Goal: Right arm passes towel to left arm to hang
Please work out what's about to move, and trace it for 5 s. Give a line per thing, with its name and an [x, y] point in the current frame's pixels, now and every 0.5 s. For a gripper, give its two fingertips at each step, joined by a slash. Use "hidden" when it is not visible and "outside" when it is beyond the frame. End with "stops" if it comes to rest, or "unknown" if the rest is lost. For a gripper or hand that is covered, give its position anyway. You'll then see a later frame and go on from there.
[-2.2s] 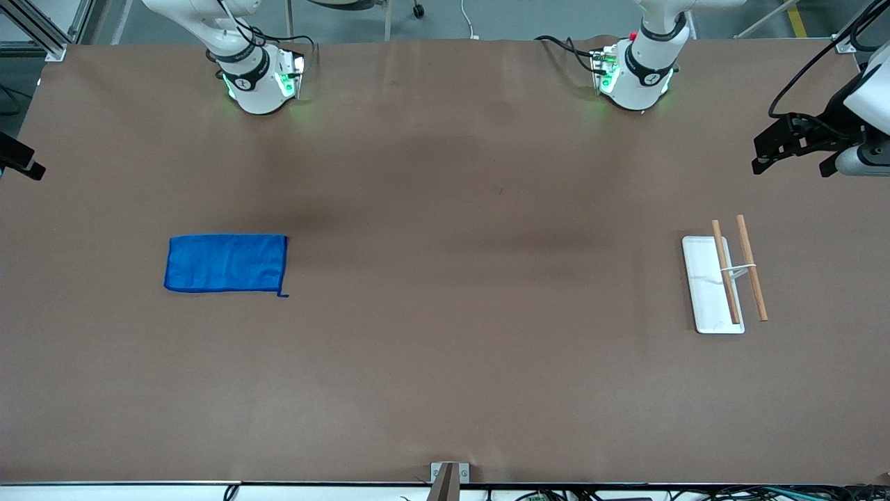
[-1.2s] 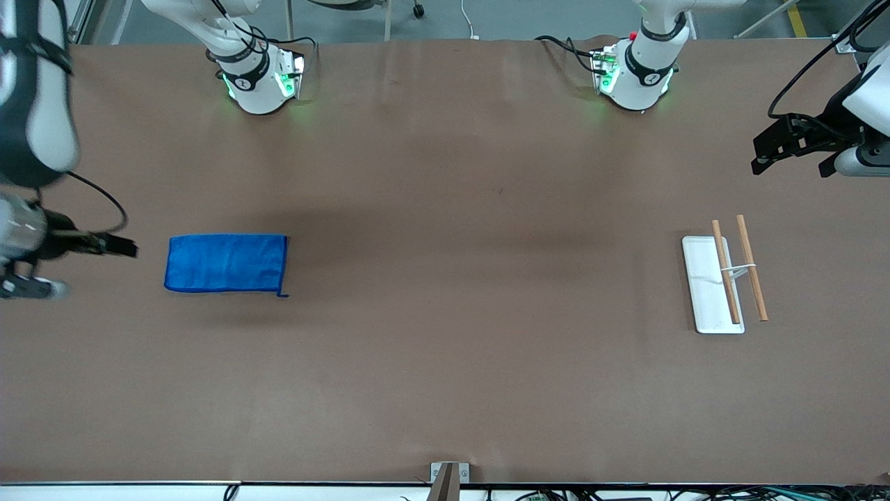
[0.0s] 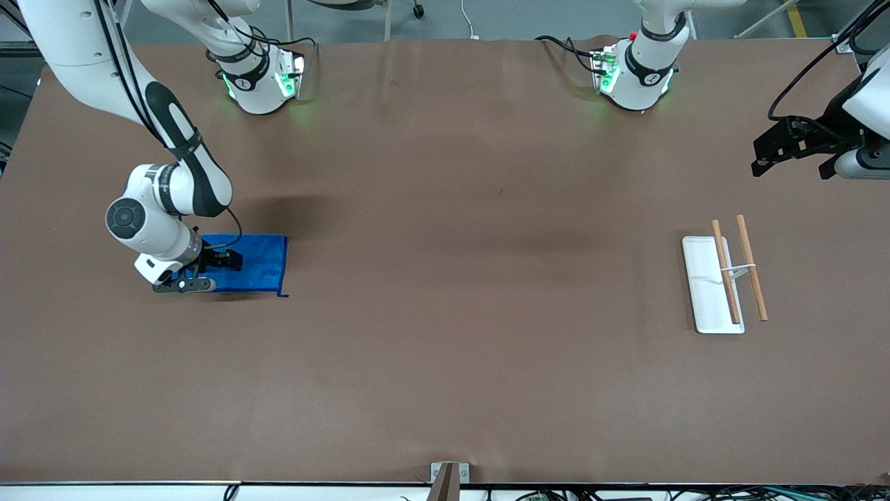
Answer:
blue towel: [227, 263] [230, 266] [233, 268] [246, 265] [339, 228] [437, 188] [498, 165] [531, 145] [550, 125] [564, 118] [570, 122]
robot's left gripper: [756, 172]/[817, 174] [751, 173]/[813, 176] [748, 172]/[809, 176] [739, 167]/[798, 171] [702, 155]/[753, 165] [629, 154]/[660, 172] [602, 129]/[609, 154] [601, 122]/[595, 147] [580, 140]/[570, 163] [576, 129]/[561, 154] [587, 139]/[579, 152]
robot's right gripper: [201, 269]/[235, 267] [212, 266]/[222, 265] [209, 264]/[211, 264] [232, 261]/[234, 261] [324, 222]/[326, 222] [431, 176]/[432, 175] [508, 145]/[509, 144] [522, 135]/[522, 133] [548, 105]/[548, 103] [566, 107]/[567, 105] [567, 108]/[568, 106]

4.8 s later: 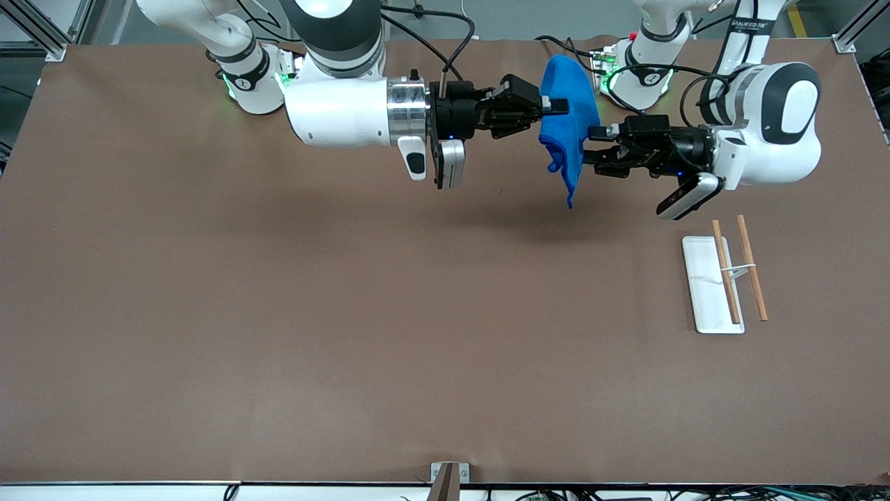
blue towel: [569, 121] [571, 122] [560, 158] [568, 188] [597, 209] [656, 234] [721, 258] [737, 261] [751, 262] [747, 263] [735, 264]
robot's left gripper: [590, 133]/[575, 155] [586, 146]/[584, 148] [594, 149]/[594, 150] [603, 155]/[603, 155] [641, 174]/[641, 174] [690, 198]/[690, 199] [759, 234]/[760, 234] [823, 238]/[823, 238] [828, 247]/[830, 247] [832, 243]/[853, 244] [827, 245]/[870, 248]
robot's right gripper: [567, 108]/[568, 106] [567, 108]/[568, 106] [558, 122]/[563, 114] [470, 187]/[496, 161] [344, 243]/[376, 227] [192, 270]/[232, 264] [46, 254]/[102, 253] [4, 181]/[63, 186] [9, 170]/[65, 180] outside/[47, 155] outside/[49, 163]

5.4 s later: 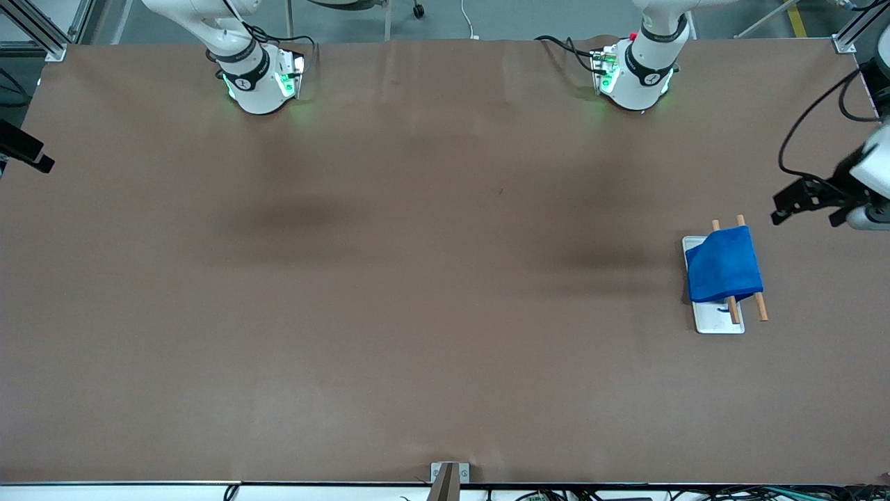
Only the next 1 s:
robot's left gripper: [777, 221]/[829, 223] [773, 180]/[834, 182] [776, 142]/[838, 145]

